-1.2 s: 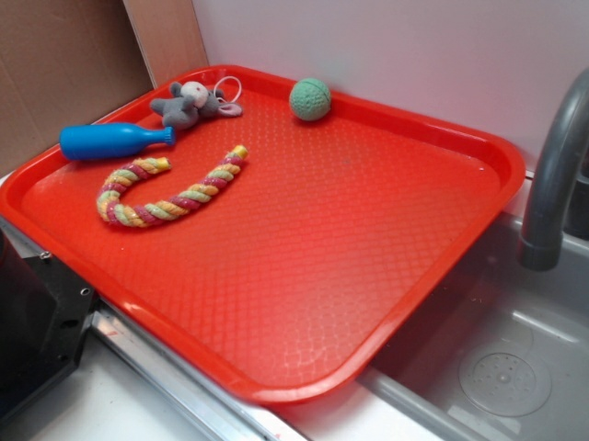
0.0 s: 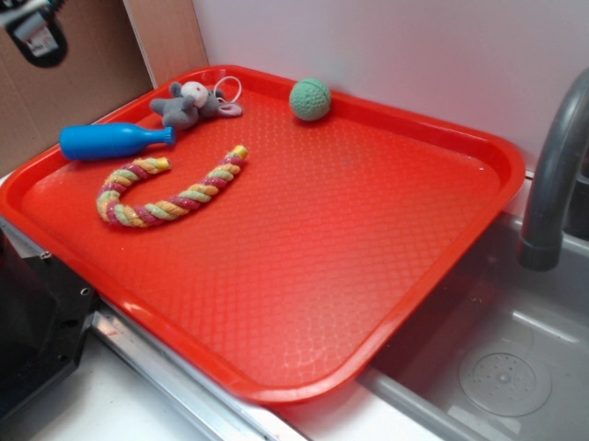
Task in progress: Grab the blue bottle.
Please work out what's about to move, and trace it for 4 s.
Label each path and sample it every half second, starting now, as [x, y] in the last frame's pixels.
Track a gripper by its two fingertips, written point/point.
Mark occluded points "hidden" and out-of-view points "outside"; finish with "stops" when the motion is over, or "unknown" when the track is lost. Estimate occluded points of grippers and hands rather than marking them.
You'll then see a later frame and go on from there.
blue plastic bottle: [110, 141] [110, 141] [110, 141] [110, 141] [109, 142] [104, 133] [97, 98] [94, 42] [99, 17]
robot's right gripper: [52, 27]/[66, 58] [106, 59]/[108, 96] [120, 89]/[119, 129] [135, 124]/[126, 162] [134, 136]/[124, 169] [129, 139]/[122, 167] [115, 105]/[131, 130] [111, 53]/[144, 61] [125, 22]/[161, 35]

